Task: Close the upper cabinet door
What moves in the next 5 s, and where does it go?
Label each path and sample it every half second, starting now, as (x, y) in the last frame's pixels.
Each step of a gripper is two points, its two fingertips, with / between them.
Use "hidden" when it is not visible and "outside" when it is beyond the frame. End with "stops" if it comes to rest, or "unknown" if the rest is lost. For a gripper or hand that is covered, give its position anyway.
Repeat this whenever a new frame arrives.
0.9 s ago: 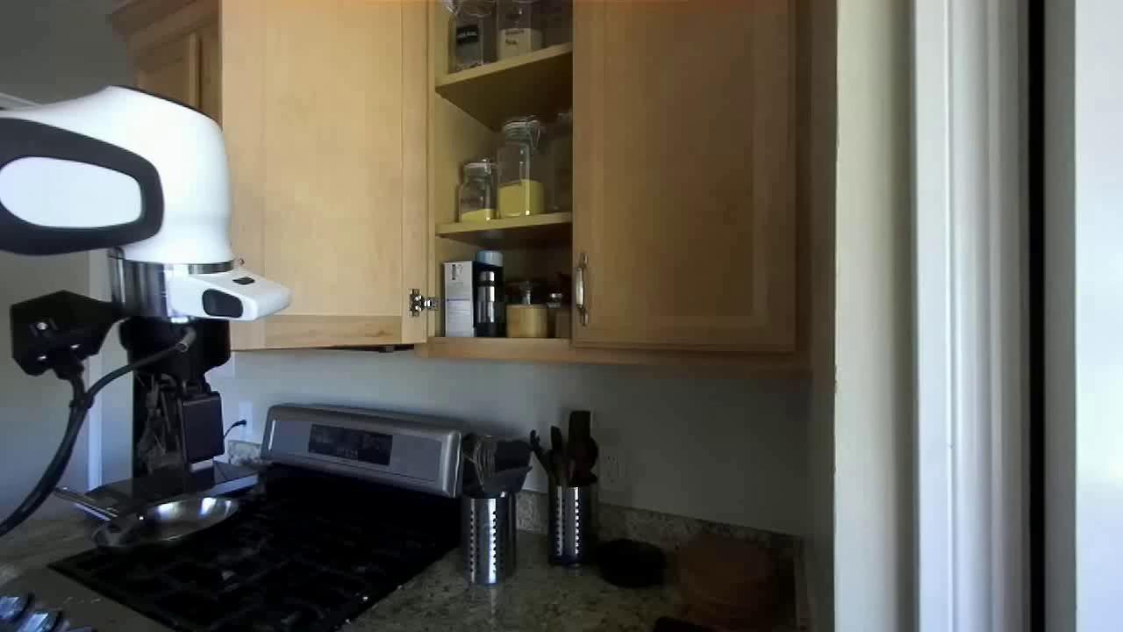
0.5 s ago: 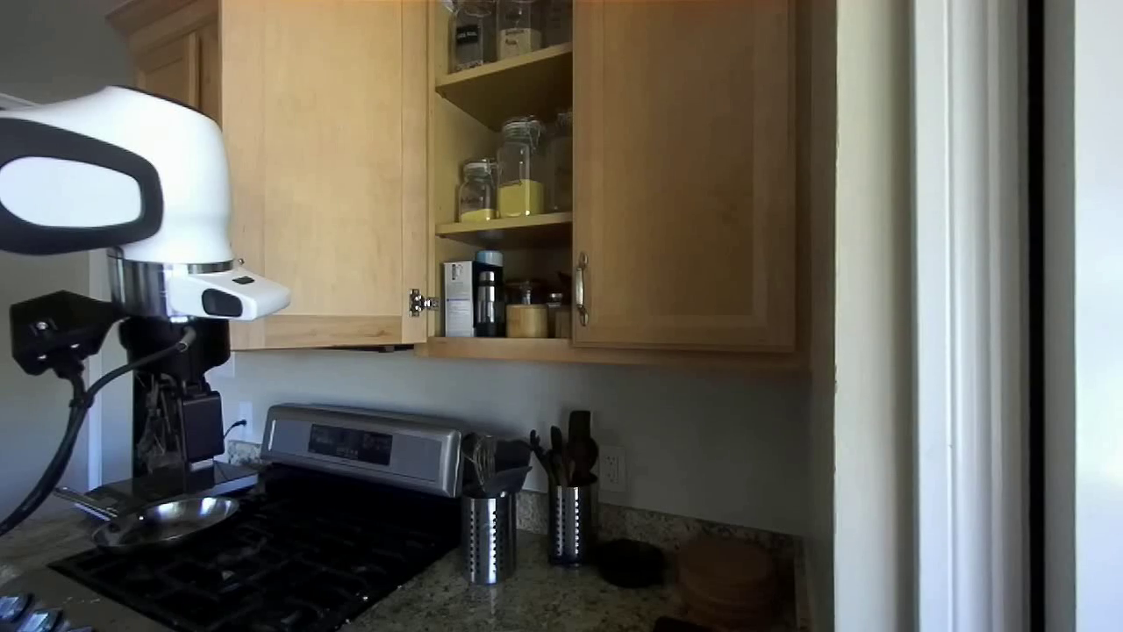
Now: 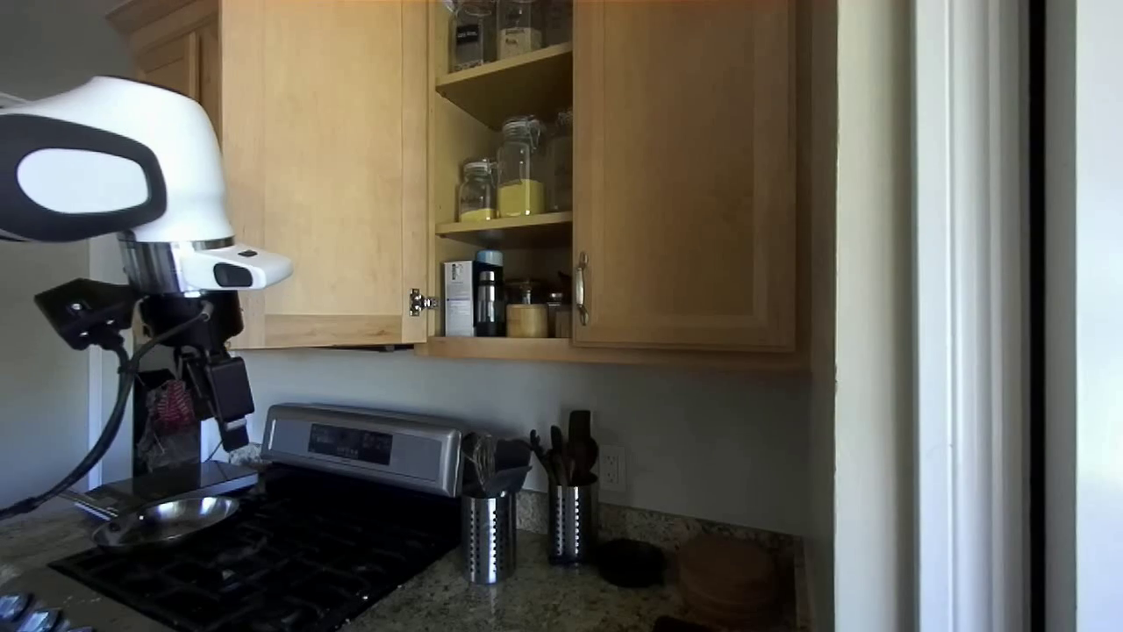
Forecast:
wooden cabinet door: (325, 170) (325, 170) (325, 170) (325, 170) (325, 170) (325, 170) (325, 170) (326, 170) (328, 170) (372, 171) (429, 172)
gripper: (237, 447)/(208, 421) (262, 356)/(223, 337) (263, 289)/(219, 273) (250, 247)/(202, 232) (240, 221)/(192, 208) (255, 216)/(212, 206) (262, 214)/(223, 207) (268, 211)/(233, 207) (267, 212)/(241, 214) (329, 255)/(311, 260) (438, 309)/(419, 311)

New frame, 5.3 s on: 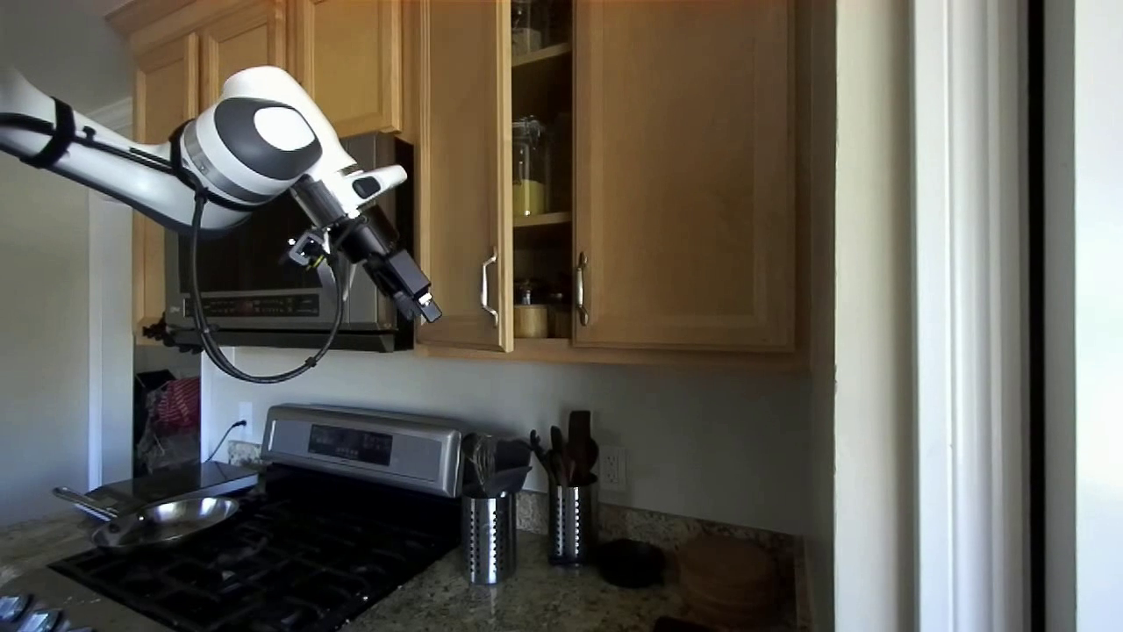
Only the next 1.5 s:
gripper: (439, 317)/(418, 317) (379, 355)/(359, 349) (354, 429)/(334, 422) (350, 466)/(329, 456)

